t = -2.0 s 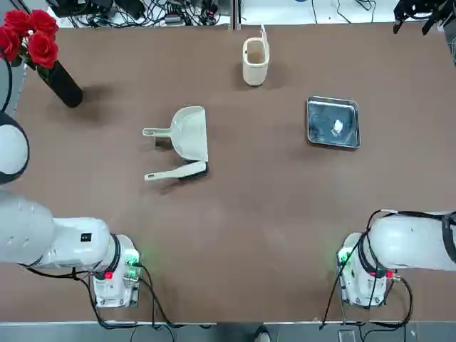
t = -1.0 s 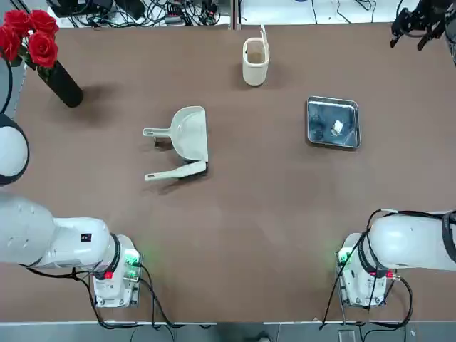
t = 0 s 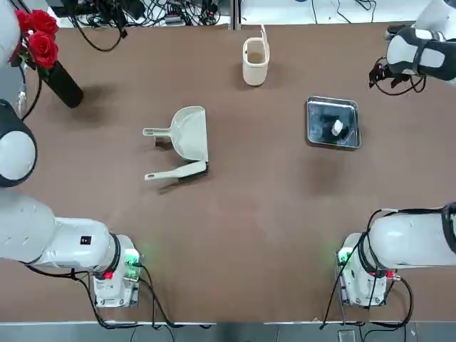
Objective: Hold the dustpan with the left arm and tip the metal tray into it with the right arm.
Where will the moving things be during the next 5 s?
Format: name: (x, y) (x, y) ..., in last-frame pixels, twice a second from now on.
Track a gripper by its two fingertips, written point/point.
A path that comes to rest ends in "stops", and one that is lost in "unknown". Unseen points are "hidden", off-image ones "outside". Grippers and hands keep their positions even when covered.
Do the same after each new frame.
pale green dustpan: (186, 133) (186, 133) (186, 133) (186, 133) (186, 133) (186, 133) (186, 133) (186, 133) (190, 130) (197, 125) (203, 119)
metal tray: (333, 123) (333, 123) (333, 123) (333, 123) (333, 123) (333, 123) (333, 123) (331, 120) (330, 114) (330, 106) (330, 98)
crumpled white paper: (337, 128) (337, 128) (337, 128) (337, 128) (337, 128) (337, 128) (337, 128) (336, 125) (335, 119) (334, 111) (334, 102)
left gripper: (125, 37)/(120, 19) (140, 66)/(136, 46) (147, 92)/(144, 72) (151, 115)/(150, 96) (153, 128)/(152, 109) (155, 140)/(155, 123) (155, 142)/(155, 125) (155, 140)/(155, 129) (159, 133)/(159, 126) (165, 126)/(166, 119) (172, 119)/(173, 111)
right gripper: (370, 87)/(392, 88) (363, 99)/(383, 100) (358, 108)/(376, 110) (354, 115)/(368, 121) (352, 117)/(364, 125) (350, 120)/(359, 129) (351, 119)/(357, 125) (351, 114)/(355, 119) (351, 105)/(355, 110) (352, 96)/(355, 100) (353, 86)/(356, 90)

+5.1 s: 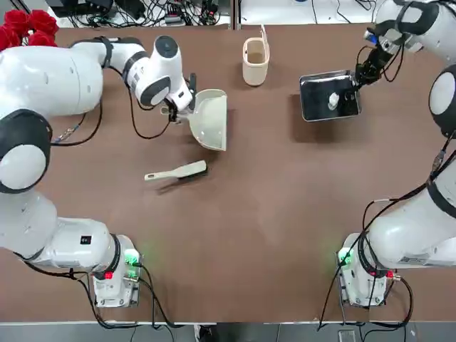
pale green dustpan: (204, 118) (230, 122) (245, 123) (251, 127) stops
metal tray: (330, 96) (327, 78) (316, 71) (304, 77) (298, 86) (292, 93) (287, 100) (283, 102) (280, 101) (279, 99) (282, 95)
crumpled white paper: (333, 100) (330, 83) (312, 75) (288, 77) (270, 83) (266, 91) (263, 98) (261, 100) (260, 98) (260, 96) (263, 93)
left gripper: (173, 118)/(174, 110) (201, 124)/(201, 116) (219, 128)/(219, 120) (226, 132)/(226, 124) stops
right gripper: (353, 84)/(356, 88) (352, 66)/(355, 71) (342, 57)/(344, 62) (330, 59)/(333, 63) (322, 65)/(326, 68) (314, 68)/(318, 71) (305, 71)/(310, 74) (299, 72)/(303, 74) (294, 70)/(298, 73) (290, 68)/(294, 71) (290, 65)/(294, 67)

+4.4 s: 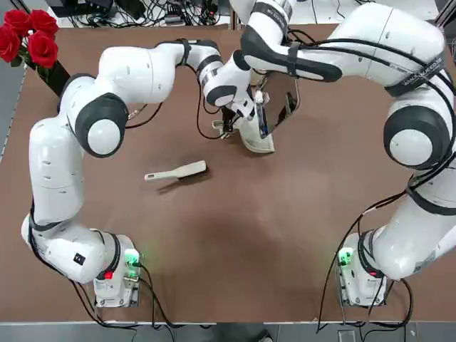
pale green dustpan: (252, 125) (252, 125) (252, 125) (252, 125) (251, 124) (250, 124) (249, 123) (242, 119) (231, 108) (213, 84) (200, 52)
metal tray: (279, 100) (281, 96) (284, 93) (285, 91) (287, 90) (289, 88) (291, 86) (291, 74) (305, 52) (328, 51) (345, 71)
crumpled white paper: (259, 96) (262, 94) (265, 91) (266, 90) (263, 96) (260, 103) (257, 110) (251, 107) (240, 96) (223, 73) (209, 40)
left gripper: (227, 131)/(227, 123) (227, 131)/(227, 123) (227, 131)/(227, 123) (227, 131)/(227, 123) (226, 131)/(226, 122) (226, 131)/(225, 122) (225, 130)/(225, 122) (219, 126)/(219, 117) (207, 117)/(205, 109) (186, 95)/(185, 86) (171, 67)/(170, 58)
right gripper: (290, 69)/(294, 71) (290, 66)/(294, 68) (290, 62)/(294, 64) (290, 61)/(294, 63) (292, 58)/(296, 60) (295, 54)/(299, 56) (297, 50)/(302, 52) (304, 39)/(308, 42) (327, 22)/(331, 25) (356, 28)/(359, 32) (370, 56)/(373, 61)

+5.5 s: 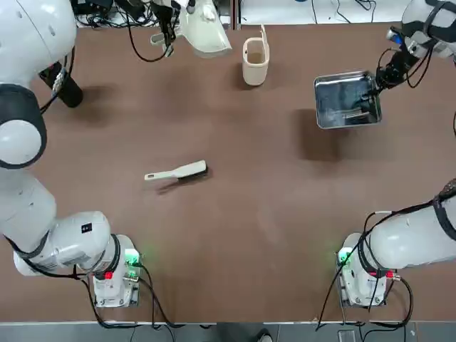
pale green dustpan: (201, 29) (204, 30) (211, 30) (219, 30) (223, 26) (227, 21) (230, 16) (236, 21) (241, 26) (245, 31) (247, 34)
metal tray: (348, 100) (344, 115) (342, 119) (340, 123) (339, 125) stops
crumpled white paper: (209, 14) (214, 19) (224, 33) (234, 46) (239, 43) (241, 35) (243, 29) hidden hidden hidden hidden
left gripper: (169, 43)/(167, 35) (174, 41)/(173, 32) (185, 40)/(184, 31) (195, 39)/(195, 30) (202, 36)/(201, 28) (208, 33)/(205, 25) (211, 28)/(209, 21) (217, 29)/(214, 22) (222, 30)/(220, 23) (227, 29)/(225, 22) (231, 26)/(229, 20)
right gripper: (370, 90)/(373, 95) (366, 108)/(368, 113) (363, 113)/(365, 117) (360, 117)/(363, 122) (358, 118)/(362, 124) (356, 118)/(361, 125) (357, 113)/(367, 122) (369, 95)/(382, 104) (374, 74)/(390, 83) (380, 54)/(398, 62) (390, 30)/(413, 36)

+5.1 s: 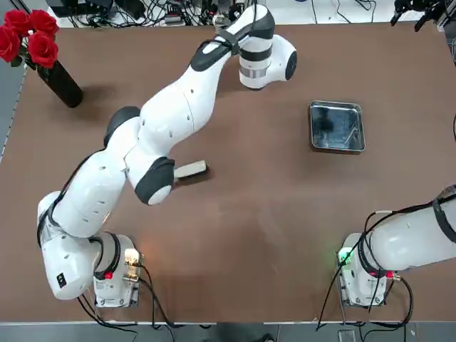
pale green dustpan: (248, 34) (247, 33) (242, 27) (230, 22) (213, 24) (206, 34) (200, 59) (189, 81) (188, 101) (185, 114) (183, 118)
left gripper: (232, 26)/(229, 19) (230, 25)/(228, 18) (223, 26)/(221, 19) (208, 25)/(207, 17) (186, 19)/(187, 11) (176, 30)/(176, 21) (168, 56)/(169, 47) (156, 77)/(158, 68) (155, 97)/(156, 88) (152, 115)/(153, 107) (151, 123)/(152, 115)
right gripper: (392, 25)/(415, 31) (391, 15)/(416, 18) (388, 11)/(414, 12) (386, 11)/(413, 11) stops

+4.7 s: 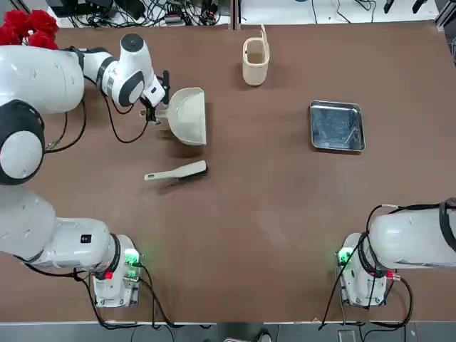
pale green dustpan: (183, 116) (183, 119) (182, 126) (181, 130) stops
left gripper: (151, 119)/(152, 110) (152, 125)/(152, 118) (151, 135)/(150, 127) (151, 142)/(149, 132) (150, 136)/(148, 122) (149, 119)/(144, 102) (138, 86)/(132, 68) (113, 31)/(107, 14) outside outside outside
right gripper: (385, 14)/(414, 14) (385, 14)/(414, 14) (385, 13)/(414, 13) (386, 12)/(415, 12) (385, 11)/(414, 11) (384, 11)/(412, 11) (382, 12)/(410, 12) (380, 13)/(408, 12) (379, 20)/(407, 19) (380, 27)/(408, 25) (383, 30)/(410, 26)

